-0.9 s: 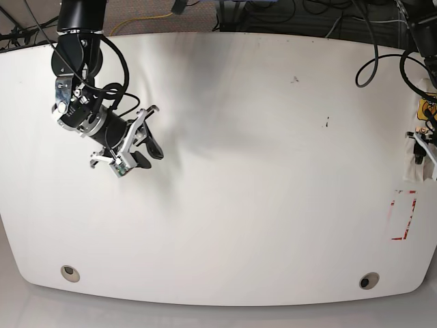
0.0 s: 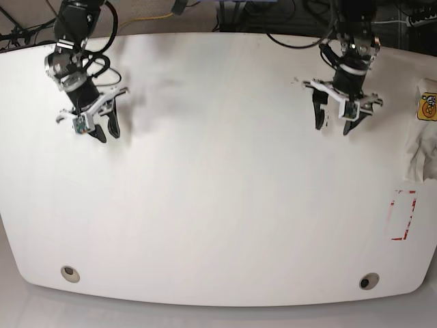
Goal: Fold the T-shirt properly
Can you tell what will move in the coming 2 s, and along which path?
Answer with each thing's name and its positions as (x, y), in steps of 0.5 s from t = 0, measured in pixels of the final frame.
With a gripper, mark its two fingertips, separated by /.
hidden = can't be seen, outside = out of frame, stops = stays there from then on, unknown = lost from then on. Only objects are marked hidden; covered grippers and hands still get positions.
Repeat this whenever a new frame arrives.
robot's left gripper: (344, 136)/(321, 131) (334, 56)/(314, 50) outside outside (300, 10)/(287, 9)
robot's right gripper: (114, 137)/(103, 141) (120, 57)/(109, 60) outside outside (167, 7)/(159, 7)

